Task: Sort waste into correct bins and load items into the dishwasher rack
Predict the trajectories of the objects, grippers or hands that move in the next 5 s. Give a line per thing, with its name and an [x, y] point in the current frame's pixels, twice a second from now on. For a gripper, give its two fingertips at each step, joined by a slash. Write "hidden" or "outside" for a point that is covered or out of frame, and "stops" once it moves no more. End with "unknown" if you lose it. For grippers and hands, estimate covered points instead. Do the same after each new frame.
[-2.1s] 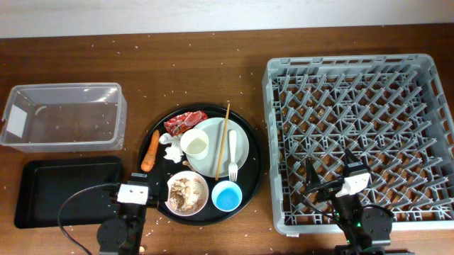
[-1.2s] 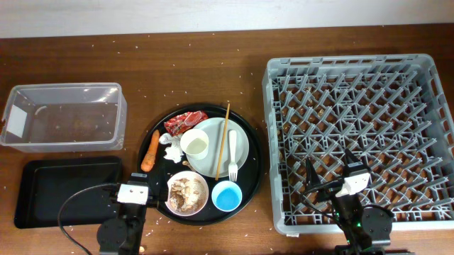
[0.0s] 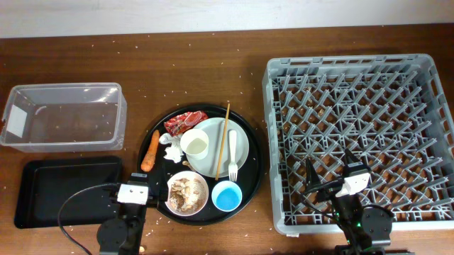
white cup: [194, 143] [194, 143] [196, 124] [197, 103] [245, 115] [311, 138] [376, 161] [380, 181] [380, 181] hidden [380, 181]
blue cup: [226, 196] [226, 196] [226, 196] [226, 196] [226, 196] [226, 196] [226, 196] [226, 196] [227, 186] [237, 122] [277, 135]
robot's left gripper: [123, 159]/[162, 164] [127, 158]/[166, 165] [159, 124]/[191, 132] [178, 128]/[178, 128] [261, 128]/[261, 128] [269, 126]/[269, 126] [229, 91]/[234, 103] [210, 108]/[228, 114] [213, 193]/[227, 199] [230, 119]/[230, 119] [257, 121]/[256, 131]
robot's right gripper: [308, 158]/[343, 150] [304, 160]/[340, 150] [298, 138]/[330, 137] [305, 168]/[338, 158] [285, 153]/[296, 124] [282, 162]/[285, 136] [350, 143]/[366, 149] [379, 149]/[408, 169] [351, 162]/[383, 172] [321, 165]/[339, 158] [259, 146]/[263, 132]

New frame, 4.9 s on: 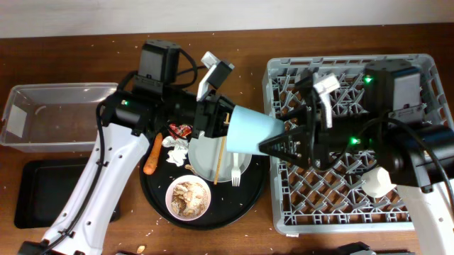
blue cup: [254, 131] [428, 159] [425, 165] [421, 171] stops
wooden chopstick: [222, 147] [222, 147] [222, 147] [222, 147] [254, 142] [285, 137] stops
white plastic fork: [236, 161] [236, 161] [236, 161] [236, 161] [236, 161] [236, 161] [251, 152] [266, 143] [279, 136] stops
grey plate: [220, 152] [220, 152] [220, 152] [220, 152] [220, 152] [220, 152] [220, 156] [219, 159] [238, 154] [332, 118] [350, 110]
robot's left gripper: [255, 126]/[255, 126] [236, 115]/[246, 122] [191, 136]/[222, 141] [110, 150]/[150, 139] [101, 154]/[141, 140] stops
robot's right gripper: [262, 145]/[265, 130] [430, 151]/[446, 167] [384, 127]/[420, 146] [223, 163]/[242, 157] [226, 138]/[227, 138] [234, 150]/[251, 145] [234, 147]/[235, 147] [242, 143]/[263, 139] [259, 151]/[259, 151] [399, 103]/[399, 103] [335, 147]/[380, 146]

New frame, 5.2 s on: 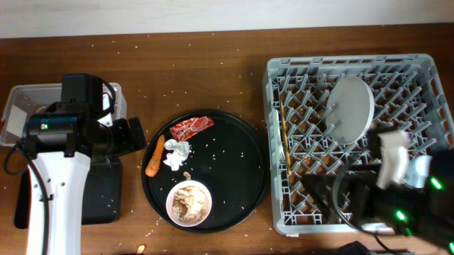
red wrapper: [192, 127] [192, 127] [192, 127] hidden hidden hidden hidden [91, 121] hidden [90, 120] [90, 120]
crumpled white napkin: [177, 154] [177, 154] [177, 154] [177, 153] [170, 157] hidden hidden [93, 132] hidden [93, 132] [93, 132]
carrot: [155, 157] [155, 157] [155, 157] hidden [148, 161] [148, 161] [148, 161] [148, 161] [141, 156] [112, 174] [96, 188]
robot's left gripper: [101, 153]/[141, 140] [101, 153]/[141, 139] [103, 153]/[143, 138] [185, 121]/[208, 128] [153, 99]/[153, 99] [166, 154]/[187, 154] [131, 116]/[131, 116] [147, 160]/[170, 159] [150, 171]/[159, 171] [88, 192]/[97, 180] [200, 187]/[201, 187]
robot's right gripper: [305, 179]/[340, 170] [262, 167]/[298, 154] [276, 148]/[321, 141] [348, 159]/[402, 163] stops

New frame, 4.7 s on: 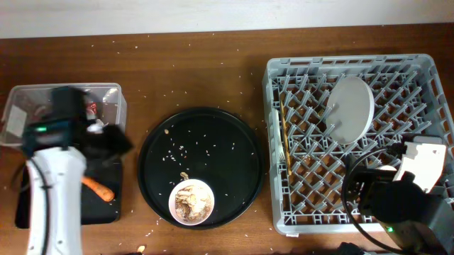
pink bowl: [192, 202] [194, 202] [194, 201] [141, 180] [85, 173] [72, 177] [139, 149] [266, 108] [317, 121] [322, 117] hidden
rice and food scraps: [192, 203] [194, 204] hidden [103, 171] [92, 190] [84, 203] stops
robot's left gripper: [97, 168]/[122, 147] [201, 203]/[213, 206] [209, 203]/[223, 209] [184, 160]/[184, 160] [98, 163]/[98, 163] [66, 169]/[66, 169] [88, 149]/[88, 149] [265, 116]/[265, 116] [317, 119]/[319, 121] [308, 117]/[314, 119] [312, 114]/[322, 135]

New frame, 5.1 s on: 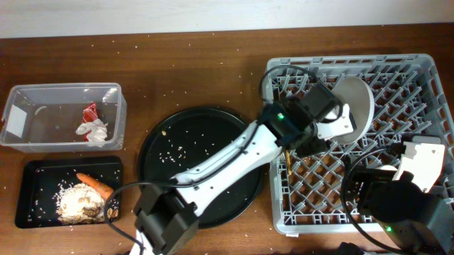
pink bowl: hidden hidden hidden [320, 94] [318, 98] [316, 101] [314, 102] [314, 102] [314, 106] [315, 116] [311, 117]
robot's left gripper: [315, 123]/[323, 144] [330, 138]/[330, 138] [327, 85]/[327, 85] [322, 90]/[322, 90] [304, 107]/[306, 104] [312, 96]/[314, 95] [312, 119]/[321, 133] [320, 120]/[325, 129] [314, 116]/[315, 117] [320, 105]/[320, 105] [307, 131]/[307, 131]

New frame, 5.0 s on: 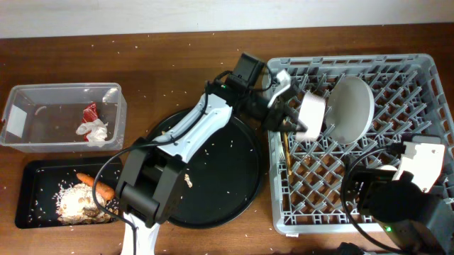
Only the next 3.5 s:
pink bowl: [311, 117] [311, 114] [296, 118] stops
robot's left gripper: [307, 131]/[307, 131] [311, 117]/[311, 117] [252, 102]/[274, 98] [108, 128]/[155, 127] [107, 129]/[155, 127] [107, 128]/[155, 127] [96, 140]/[143, 138] [119, 162]/[157, 160]
robot's right gripper: [348, 158]/[402, 162] [348, 158]/[402, 162] [348, 158]/[402, 162] [378, 152]/[430, 172] [328, 148]/[365, 148] [317, 154]/[351, 153] stops

